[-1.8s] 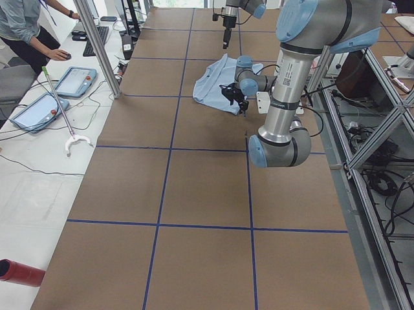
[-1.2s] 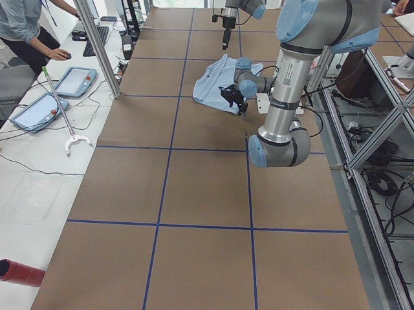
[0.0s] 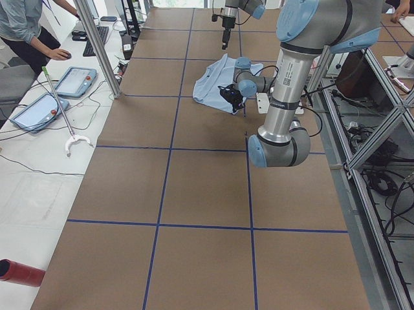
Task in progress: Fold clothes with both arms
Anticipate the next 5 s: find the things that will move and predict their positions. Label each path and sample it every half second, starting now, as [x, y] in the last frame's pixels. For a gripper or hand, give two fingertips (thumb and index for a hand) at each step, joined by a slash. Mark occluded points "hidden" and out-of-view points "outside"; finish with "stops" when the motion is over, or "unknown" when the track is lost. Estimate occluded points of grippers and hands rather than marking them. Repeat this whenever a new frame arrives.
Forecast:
light blue shirt: [223, 85] [220, 88] [213, 91] [205, 94] [200, 95] [194, 97] [190, 98] stops
hand on the left: [66, 52]/[71, 56] [66, 52]/[71, 56] [66, 52]/[71, 56] [66, 52]/[71, 56] [66, 40]/[70, 44] [65, 27]/[69, 31] [63, 19]/[66, 22] [56, 28]/[58, 32] [51, 30]/[52, 34] [50, 22]/[51, 25] [51, 9]/[54, 12]
hand on the right: [80, 17]/[84, 19] [80, 17]/[84, 19] [80, 17]/[84, 19] [80, 17]/[84, 19] [76, 16]/[80, 18] [72, 15]/[75, 16] [69, 16]/[73, 17] [73, 26]/[80, 25] [75, 35]/[84, 32] [70, 30]/[79, 28] [57, 11]/[63, 10]
robot's left gripper: [230, 112]/[230, 112] [211, 114]/[211, 114] [184, 113]/[184, 113] [165, 108]/[165, 108] [151, 108]/[151, 108] [146, 110]/[145, 104] [153, 110]/[151, 97] [168, 109]/[165, 96] [179, 108]/[177, 95] [183, 108]/[180, 95] [184, 108]/[181, 95]
robot's right gripper: [224, 51]/[226, 49] [223, 50]/[225, 48] [222, 50]/[224, 48] [222, 50]/[224, 48] [222, 50]/[224, 48] [222, 51]/[224, 48] [221, 54]/[222, 51] [220, 66]/[219, 61] [225, 82]/[220, 74] [226, 86]/[221, 78] [228, 88]/[223, 82]

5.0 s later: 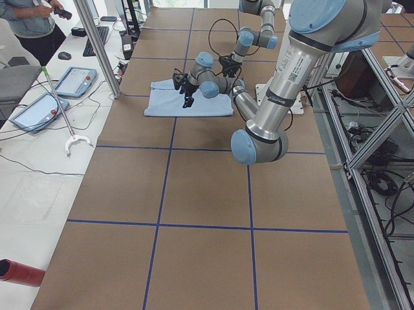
hand on the left: [51, 9]/[54, 12] [56, 20]/[58, 23] [60, 31]/[63, 34] [64, 39]/[67, 43] [66, 42]/[69, 45] [69, 44]/[72, 47] [68, 47]/[72, 50] [67, 50]/[71, 54] stops
hand on the right: [57, 11]/[63, 10] [64, 13]/[70, 13] [71, 15]/[76, 15] [77, 16]/[82, 17] outside outside outside outside outside outside outside
robot's right gripper: [228, 88]/[223, 81] [227, 87]/[224, 84] [226, 87]/[224, 84] [226, 87]/[224, 84] [225, 86]/[225, 85] [224, 84]/[224, 84] [224, 77]/[224, 77] [225, 73]/[225, 73] [220, 72]/[218, 68] [215, 78]/[210, 68] [212, 80]/[207, 70]

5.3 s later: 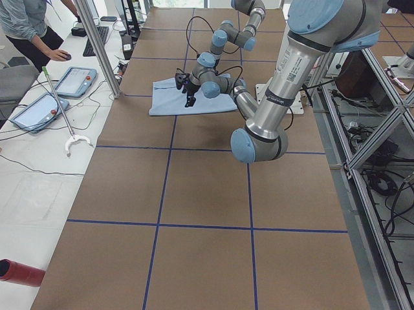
robot's right gripper: [212, 81]/[206, 71] [212, 81]/[206, 71] [212, 81]/[207, 71] [211, 81]/[206, 71] [205, 75]/[200, 65] [196, 66]/[191, 57] [190, 74]/[185, 64] [187, 82]/[182, 73] [186, 82]/[181, 72] [180, 75]/[176, 66] [176, 74]/[172, 64]

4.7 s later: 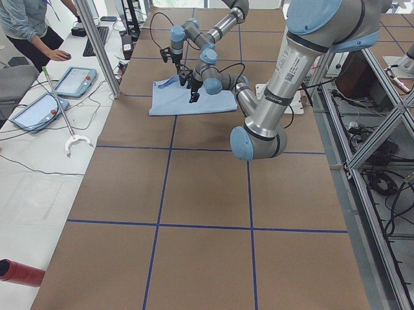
light blue shirt: [193, 96] [193, 96] [193, 96] [193, 96] [193, 95] [189, 93] [185, 91] stops
hand on the left: [66, 52]/[71, 56] [66, 52]/[71, 56] [66, 52]/[71, 56] [66, 52]/[71, 56] [66, 52]/[70, 56] [62, 50]/[64, 54] [59, 47]/[58, 52] [60, 45]/[59, 49] [61, 43]/[61, 47] [63, 40]/[62, 44] [64, 37]/[64, 41]
hand on the right: outside outside outside outside outside outside [65, 20]/[70, 19] [62, 25]/[67, 26] [59, 31]/[63, 33] [59, 28]/[63, 30] [58, 25]/[63, 27]
robot's left gripper: [190, 102]/[188, 89] [191, 102]/[189, 89] [192, 93]/[190, 80] [193, 90]/[191, 76] [193, 90]/[191, 76] [193, 90]/[191, 76] [193, 91]/[191, 77] [199, 92]/[197, 78] [216, 99]/[211, 86] [224, 107]/[218, 96] [224, 108]/[218, 98]
robot's right gripper: [178, 73]/[174, 64] [175, 75]/[170, 65] [172, 83]/[167, 73] [170, 86]/[165, 76] [166, 82]/[162, 72] [158, 72]/[155, 63] [155, 69]/[152, 60] [163, 65]/[160, 56] [184, 56]/[182, 50] [201, 53]/[202, 48] [205, 54]/[206, 49]

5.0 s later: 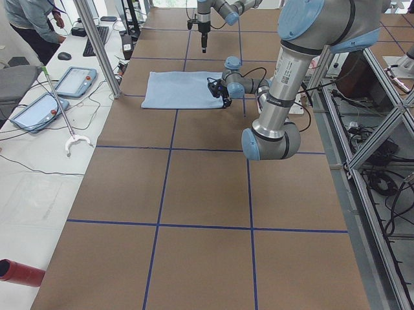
hand on the left: [64, 37]/[64, 41] [64, 37]/[64, 41] [63, 37]/[63, 41] [63, 39]/[63, 43] [62, 41]/[62, 45] [63, 39]/[63, 44] [70, 30]/[72, 36] [74, 24]/[78, 32] outside outside outside
hand on the right: [58, 25]/[63, 27] [56, 25]/[60, 27] [54, 25]/[57, 28] [53, 25]/[56, 28] [52, 25]/[55, 29] [52, 23]/[56, 26] [56, 13]/[60, 14] [58, 6]/[63, 6] outside outside outside
robot's left gripper: [224, 108]/[218, 98] [224, 109]/[219, 100] [226, 107]/[222, 101] [224, 104]/[224, 104] stops
robot's right gripper: [205, 54]/[206, 48] [206, 55]/[206, 50] [206, 55]/[206, 50] [206, 56]/[207, 50] [210, 65]/[212, 59] [220, 76]/[224, 70] [224, 81]/[230, 75] [224, 82]/[230, 75] [221, 84]/[228, 78] stops

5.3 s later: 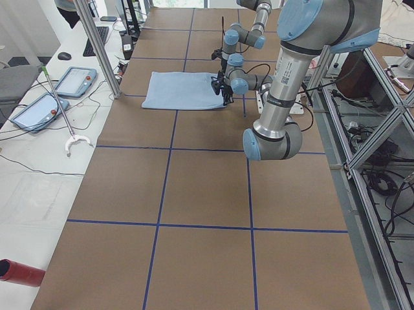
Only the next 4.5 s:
light blue shirt: [186, 91] [186, 91] [186, 91] [186, 91] [186, 91] [186, 91] [186, 91] [186, 91] [190, 91] [195, 91]
robot's left gripper: [225, 105]/[225, 105] [225, 105]/[225, 105] [225, 105]/[225, 105] [225, 105]/[224, 104] [225, 105]/[224, 104] [225, 104]/[225, 104] [225, 104]/[225, 104] [225, 104]/[224, 104] [225, 103]/[225, 102] [234, 97]/[234, 97]
robot's right gripper: [221, 84]/[228, 77] [222, 84]/[227, 79] [225, 82]/[225, 81] [224, 81]/[224, 81] [221, 82]/[226, 78] [220, 84]/[227, 77] [220, 84]/[227, 78] [222, 83]/[223, 81] [221, 82]/[221, 82] [228, 78]/[228, 77]

